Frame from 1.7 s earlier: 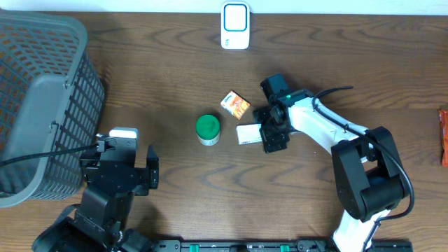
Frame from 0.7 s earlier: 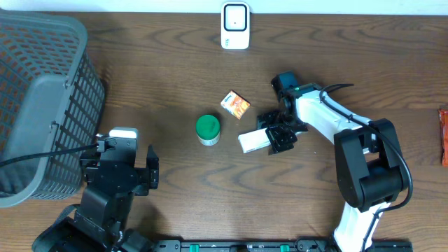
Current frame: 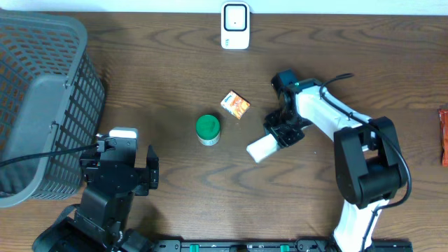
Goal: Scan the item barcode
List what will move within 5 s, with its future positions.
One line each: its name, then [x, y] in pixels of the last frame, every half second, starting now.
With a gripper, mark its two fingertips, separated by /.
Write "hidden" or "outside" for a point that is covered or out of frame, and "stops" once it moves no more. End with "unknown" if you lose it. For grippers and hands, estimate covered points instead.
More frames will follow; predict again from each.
white and green box: [270, 143] [279, 155] [285, 163] [285, 164] [284, 163] [283, 162] [284, 164] [283, 165] [279, 166] stops
robot's right gripper: [271, 137]/[279, 147] [279, 149]/[291, 158] [277, 140]/[302, 155] [275, 143]/[296, 159] [275, 134]/[298, 148] [282, 135]/[310, 150] [284, 153]/[310, 167] [277, 152]/[299, 169] [272, 148]/[290, 163] [267, 149]/[291, 166] [254, 167]/[274, 185]

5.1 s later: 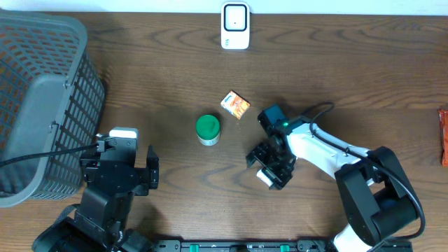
white and green box: [277, 167] [272, 164] [267, 161] [264, 159] [264, 159] [263, 159] [263, 162] [264, 170] [277, 170] [283, 171] [288, 173]
robot's right gripper: [249, 169]/[267, 188] [238, 162]/[253, 183] [255, 147]/[277, 163] [258, 142]/[282, 158] [259, 143]/[282, 160] [259, 145]/[277, 160] [261, 151]/[273, 162] [265, 162]/[274, 171] [279, 161]/[286, 171] [286, 161]/[293, 173] [290, 167]/[297, 179]

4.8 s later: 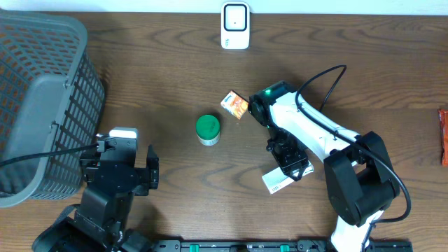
white and green box: [288, 176] [288, 166] [290, 158] [293, 162] [294, 164] stops
robot's right gripper: [290, 167]/[297, 178] [286, 167]/[292, 179] [276, 161]/[278, 173] [269, 138]/[281, 159] [292, 128]/[314, 151] [286, 138]/[308, 160] [288, 145]/[310, 165] [306, 145]/[329, 172] [302, 156]/[314, 184] stops

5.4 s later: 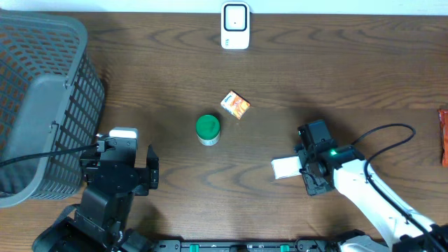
white and green box: [296, 166] [297, 168] [294, 172] [286, 177] [280, 185] [278, 149] [277, 101] [273, 54] [255, 8] [248, 8] [240, 45]
robot's right gripper: [302, 151]/[312, 182] [300, 158]/[307, 179] [300, 163]/[304, 174] [294, 167]/[297, 176] [283, 178]/[288, 188] [274, 152]/[278, 160] [284, 76]/[287, 82] [278, 34]/[281, 40] outside/[262, 3] outside/[255, 0] [231, 0]/[240, 12]

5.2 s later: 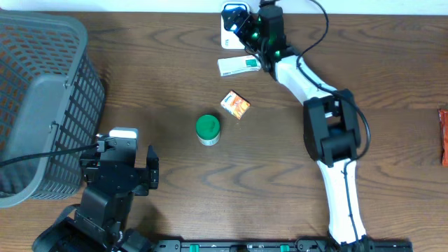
white and green box: [239, 65] [239, 65] [239, 65] [239, 65] [239, 65] [238, 66] [235, 68] [234, 74] [277, 82] [345, 80] [419, 118]
robot's right gripper: [223, 14]/[240, 30] [219, 46]/[250, 48] [236, 59]/[265, 55] [236, 66]/[261, 51] [235, 63]/[255, 44] [235, 73]/[253, 55] [239, 73]/[248, 64] [242, 81]/[248, 76] [276, 87]/[286, 82] [343, 87]/[356, 85] [432, 116]/[445, 121]

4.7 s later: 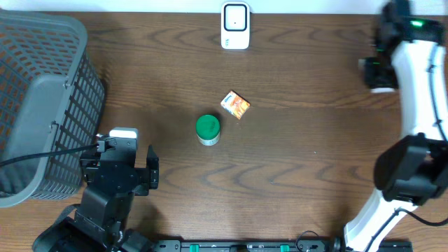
white and green box: [379, 76] [445, 146] [428, 148] stops
small orange box: [235, 104] [235, 104] [235, 104] [235, 104] [235, 104] [235, 104] [235, 104] [236, 105] [237, 106] [237, 109] [265, 123]
robot's right gripper: [382, 85]/[395, 85] [443, 137]/outside outside [327, 55]/[354, 74] [230, 81]/[254, 105] [226, 89]/[243, 112] [226, 95]/[245, 114] [229, 94]/[251, 112] [229, 97]/[247, 111] [233, 103]/[247, 112] [259, 118]/[273, 125]

